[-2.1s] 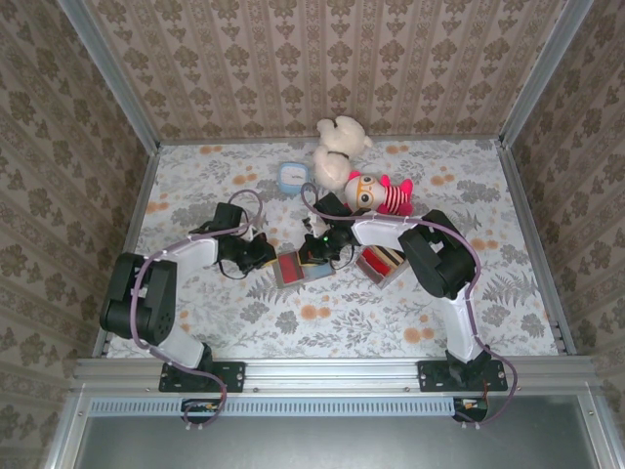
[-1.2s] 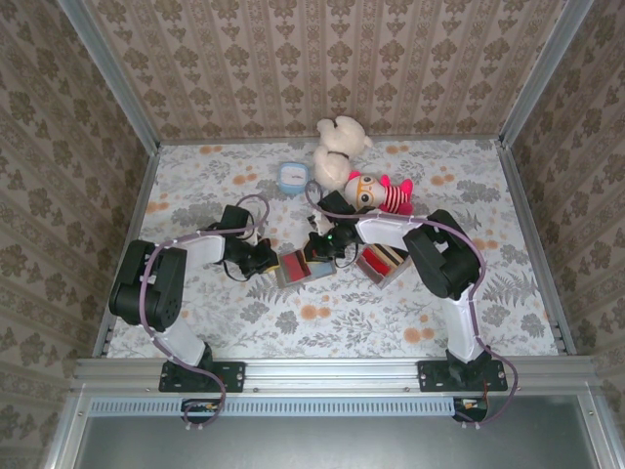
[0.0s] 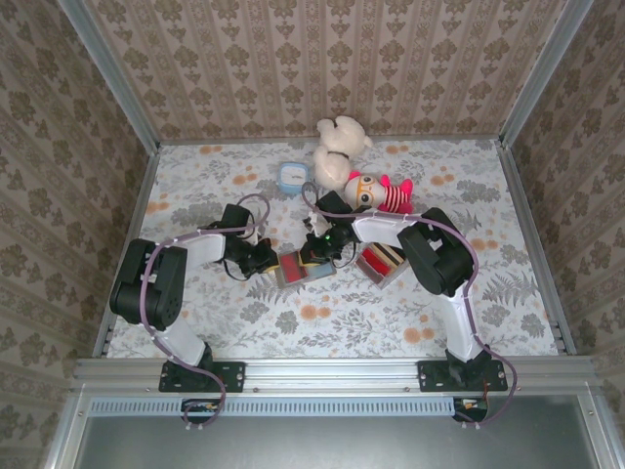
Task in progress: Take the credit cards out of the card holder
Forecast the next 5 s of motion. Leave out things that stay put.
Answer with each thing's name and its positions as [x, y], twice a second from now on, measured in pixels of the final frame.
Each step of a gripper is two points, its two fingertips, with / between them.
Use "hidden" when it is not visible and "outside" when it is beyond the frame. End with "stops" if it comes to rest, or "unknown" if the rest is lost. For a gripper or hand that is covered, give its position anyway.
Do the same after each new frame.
red credit card: [293, 267] [310, 248] [340, 220] [367, 225] [377, 244] [375, 252] [375, 261] [372, 269] stops
robot's left gripper: [276, 266]/[276, 266] [276, 266]/[276, 266] [254, 243]/[273, 234] [217, 229]/[247, 217] [207, 228]/[238, 216] [206, 230]/[236, 217] [209, 231]/[238, 218] [218, 229]/[245, 216] [253, 248]/[275, 236] [268, 263]/[282, 255] [272, 265]/[284, 259]
robot's right gripper: [301, 264]/[302, 264] [319, 247]/[320, 247] [346, 220]/[347, 220] [387, 225]/[387, 225] [379, 241]/[380, 241] [381, 251]/[382, 251] [381, 256]/[384, 252] [368, 229]/[380, 223] [322, 243]/[336, 242] [312, 253]/[326, 252] [313, 259]/[327, 258]

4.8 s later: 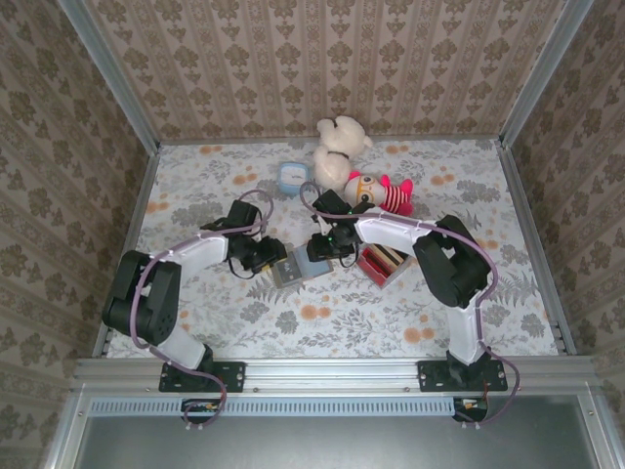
robot's left gripper: [272, 265]/[283, 258] [273, 267]/[285, 261] [276, 267]/[284, 263] [277, 267]/[283, 264] [276, 267]/[283, 263] [275, 267]/[281, 263] [275, 267]/[282, 263] [278, 263]/[285, 260] [277, 266]/[283, 263] [278, 266]/[282, 264] [283, 258]/[288, 256]
robot's right gripper: [313, 258]/[327, 256] [315, 261]/[328, 259] [315, 264]/[328, 262] [310, 265]/[323, 263] [313, 264]/[325, 262] [304, 260]/[314, 258] [303, 266]/[314, 264] stops

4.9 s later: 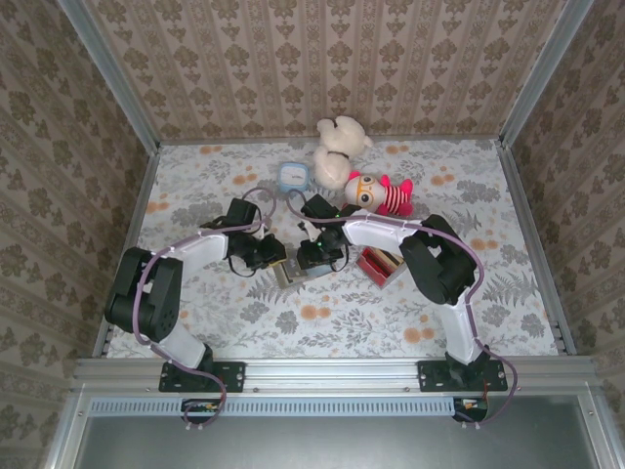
grey card holder: [304, 265] [304, 265] [280, 268] stops
black credit card: [295, 266] [295, 265] [273, 262] [282, 263] [290, 265] [291, 265] [291, 265] [288, 265] [284, 266] stops
gold credit card: [290, 270] [290, 270] [267, 272] stops
robot's left gripper: [281, 260]/[285, 258] [287, 259]/[289, 258] [269, 259]/[271, 258] [286, 251]/[298, 244] [268, 261]/[276, 255] [272, 262]/[277, 258] [276, 263]/[280, 260] [278, 260]/[279, 259] [271, 261]/[272, 260] stops
robot's right gripper: [304, 266]/[314, 264] [304, 265]/[313, 264] [314, 239]/[327, 238] [317, 242]/[331, 241] [294, 256]/[303, 254] [295, 266]/[303, 265] [294, 267]/[302, 266] [295, 267]/[302, 266] [297, 267]/[304, 266] [295, 265]/[302, 264] [287, 264]/[293, 263]

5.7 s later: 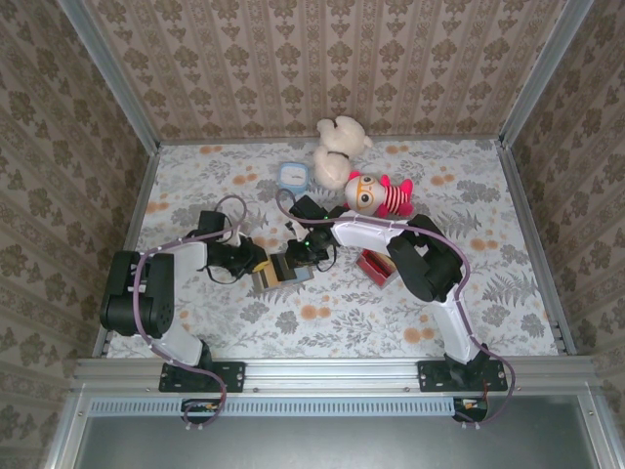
black credit card: [283, 267] [284, 267] [285, 267] [276, 265] [267, 244] [289, 229] [319, 215] [349, 200] [381, 225] [395, 238] [395, 242]
robot's left gripper: [267, 263]/[269, 261] [268, 263]/[273, 257] [277, 263]/[280, 259] [268, 260]/[268, 260] [255, 242]/[255, 242] [276, 214]/[276, 214] [277, 214]/[278, 211] [232, 236]/[256, 223] [219, 238]/[249, 226] stops
robot's right gripper: [292, 265]/[297, 265] [292, 265]/[297, 265] [292, 265]/[297, 265] [299, 260]/[306, 260] [295, 237]/[310, 237] [285, 212]/[294, 217] [292, 213]/[292, 213] [352, 198]/[352, 198] [394, 222]/[394, 222] [393, 237]/[393, 237] [392, 240]/[396, 236]

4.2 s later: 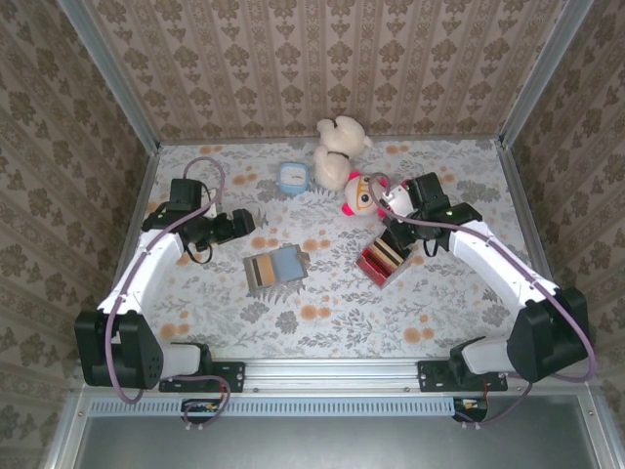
grey card holder: [275, 268] [275, 268] [275, 268] [275, 268] [275, 268] [275, 268] [277, 268] [288, 267] [295, 266] stops
gold credit card: [263, 271] [263, 271] [263, 271] [263, 271] [263, 271] [263, 271] [265, 270] [276, 268] [282, 267] stops
robot's left gripper: [219, 238]/[249, 226] [220, 238]/[250, 227] [221, 239]/[250, 227] [223, 247]/[251, 234] [232, 262]/[254, 247] [231, 265]/[254, 250] [231, 265]/[253, 250] [245, 266]/[263, 253] [263, 265]/[269, 261] stops
robot's right gripper: [394, 228]/[395, 228] [393, 238]/[394, 238] [391, 241]/[398, 234] [374, 216]/[388, 210] [303, 233]/[317, 232] [269, 258]/[279, 259] [270, 263]/[276, 264] [291, 260]/[297, 261] [292, 260]/[296, 261] [289, 261]/[292, 262] [290, 261]/[290, 261]

